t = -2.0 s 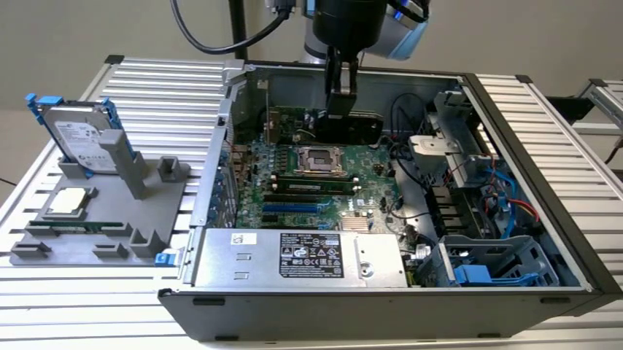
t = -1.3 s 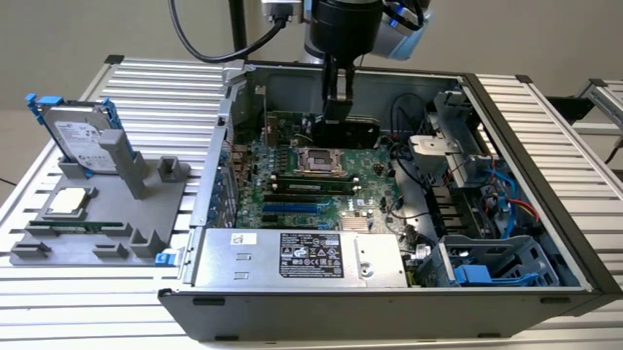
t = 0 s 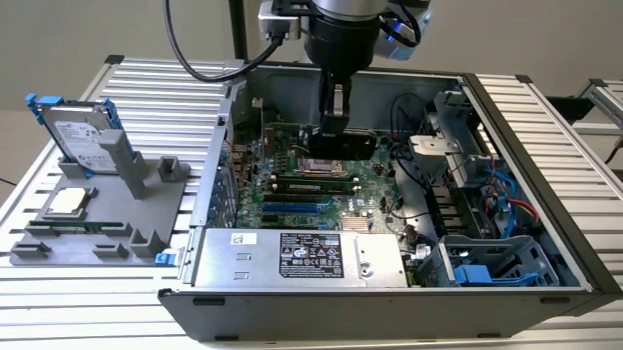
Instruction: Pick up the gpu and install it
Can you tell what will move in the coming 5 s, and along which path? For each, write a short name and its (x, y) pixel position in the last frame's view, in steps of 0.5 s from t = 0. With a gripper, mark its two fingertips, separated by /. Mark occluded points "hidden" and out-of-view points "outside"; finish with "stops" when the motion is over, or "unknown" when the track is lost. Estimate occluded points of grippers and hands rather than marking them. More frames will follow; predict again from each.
graphics card: (317, 141) (316, 145) (315, 149) (314, 151) (314, 155) (312, 158) (311, 162) (310, 165) stops
gripper: (325, 139)/(325, 139) (324, 143)/(324, 143) (323, 147)/(323, 147) (322, 150)/(322, 150) (321, 153)/(321, 153) (321, 157)/(321, 157) (320, 160)/(320, 160) (319, 163)/(319, 163) stops

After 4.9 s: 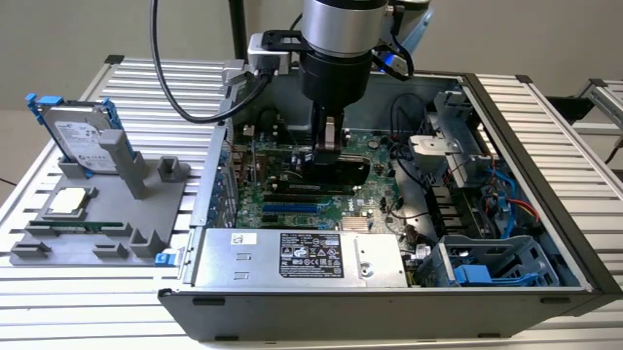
graphics card: (310, 167) (308, 169) (305, 172) (301, 175) (297, 177) (294, 180) (291, 182) (289, 185) (287, 187) stops
gripper: (318, 166)/(318, 166) (318, 167)/(318, 167) (315, 169)/(315, 169) (310, 172)/(310, 172) (307, 176)/(307, 176) (304, 178)/(304, 178) (301, 181)/(301, 181) (298, 184)/(298, 184) (296, 186)/(296, 186) stops

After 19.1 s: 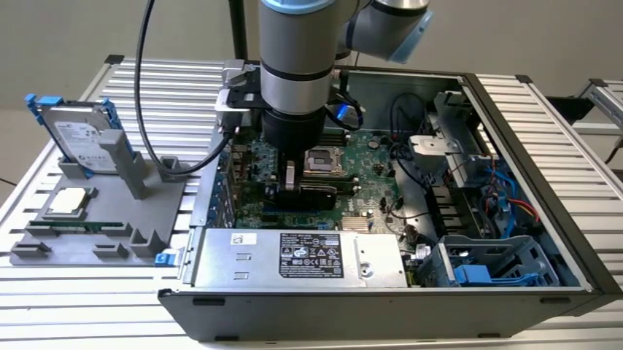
gripper: (288, 197)/(288, 197) (288, 198)/(288, 198) (288, 199)/(288, 199) (288, 199)/(288, 199) (289, 173)/(287, 218) (289, 173)/(287, 218) (289, 172)/(287, 216) (289, 163)/(287, 208) (290, 153)/(288, 198) (290, 148)/(288, 194) (289, 176)/(289, 176)

